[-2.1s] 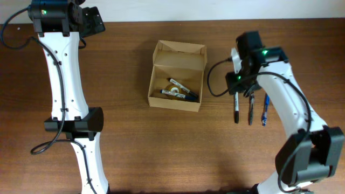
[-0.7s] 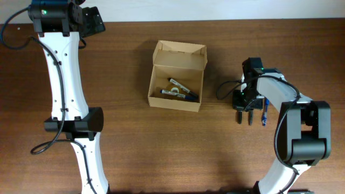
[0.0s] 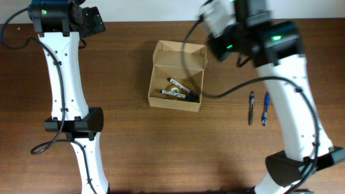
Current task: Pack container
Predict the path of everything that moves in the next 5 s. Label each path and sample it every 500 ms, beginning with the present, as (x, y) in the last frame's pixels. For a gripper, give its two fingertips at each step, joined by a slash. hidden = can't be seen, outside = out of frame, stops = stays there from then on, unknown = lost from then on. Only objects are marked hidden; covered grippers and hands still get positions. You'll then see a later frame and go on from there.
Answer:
dark grey pen: (251, 108) hidden hidden hidden (251, 108) (252, 108) (254, 109) (255, 102) (252, 81) hidden hidden
robot's right gripper: (207, 39)/(207, 39) (176, 76)/(177, 76) (177, 89)/(177, 88) (181, 80)/(186, 69) (275, 34)/(294, 30) (261, 87)/(271, 89) (251, 103)/(259, 103) (254, 103)/(255, 103) (234, 48)/(234, 48) (167, 85)/(167, 85) (168, 92)/(168, 92)

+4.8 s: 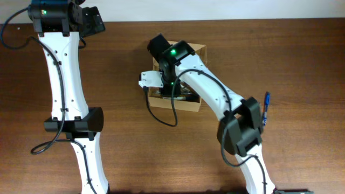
blue pen: (266, 109) (266, 109) (266, 109) (266, 109) (266, 109) (266, 109) (266, 109) (247, 61) (224, 37) (202, 60) (180, 83)
robot's right gripper: (165, 93)/(165, 92) (168, 94)/(168, 87) (182, 54)/(189, 43) (270, 57)/(283, 57) (260, 94)/(269, 95) (265, 102)/(272, 104) (266, 109)/(267, 109) (261, 77)/(261, 77) (183, 50)/(183, 50) (173, 82)/(173, 82) (173, 86)/(173, 85)

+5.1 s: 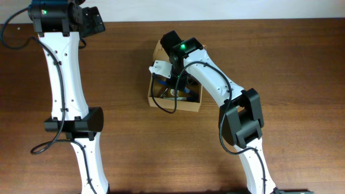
blue pen: (175, 87) (175, 91) (176, 95) (176, 95) (176, 95) (176, 95) (176, 95) (176, 94) (176, 94) (176, 94) hidden
cardboard box with hinged lid: (177, 76) (177, 76) (177, 76) (177, 76) (177, 76) (177, 76) (178, 75) (180, 68) (179, 70) (177, 79) (176, 85)
robot's left gripper: (64, 35)/(95, 25) (64, 35)/(95, 25) (81, 33)/(110, 22) (120, 34)/(120, 34) (140, 56)/(140, 56) (154, 65)/(154, 65) (159, 52)/(159, 52) (163, 45)/(163, 45) (162, 20)/(162, 20) (160, 48)/(160, 48) (154, 46)/(154, 46)
robot's right gripper: (173, 87)/(173, 85) (175, 93)/(178, 86) (197, 37)/(199, 35) (259, 38)/(259, 38) (234, 61)/(234, 61) (216, 66)/(216, 66) (201, 65)/(201, 65) (199, 51)/(199, 51) (205, 37)/(205, 37) (193, 48)/(193, 48) (192, 54)/(192, 54)

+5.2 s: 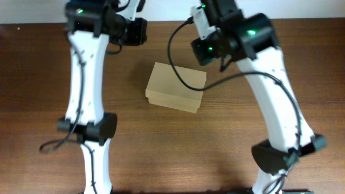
robot's left gripper: (145, 36)/(145, 36) (135, 55)/(135, 55) (152, 80)/(152, 80) (154, 88)/(154, 88) (144, 66)/(144, 66) (79, 21)/(94, 21) (31, 18)/(78, 16) (32, 23)/(79, 21) (37, 39)/(82, 37) stops
robot's right gripper: (202, 48)/(202, 48) (208, 59)/(208, 59) (203, 85)/(203, 85) (200, 90)/(200, 90) (201, 59)/(201, 59) outside outside outside outside (256, 9)/outside (263, 82)/(305, 76)

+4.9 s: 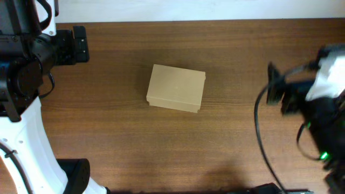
robot's left gripper: (37, 39)/(82, 37) (37, 39)/(82, 38) (36, 39)/(82, 38) (36, 39)/(82, 38) (36, 39)/(82, 38) (36, 39)/(82, 38) (33, 56)/(79, 55) (35, 97)/(80, 91) (59, 120)/(96, 114) (70, 122)/(103, 117) (78, 124)/(109, 120)
robot's right gripper: (267, 67)/(312, 60) (254, 120)/(286, 119) (247, 129)/(276, 130) (247, 131)/(275, 132) stops

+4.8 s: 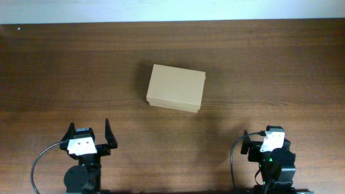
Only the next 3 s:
robot's left gripper: (74, 124)/(106, 119) (80, 125)/(110, 121) stops

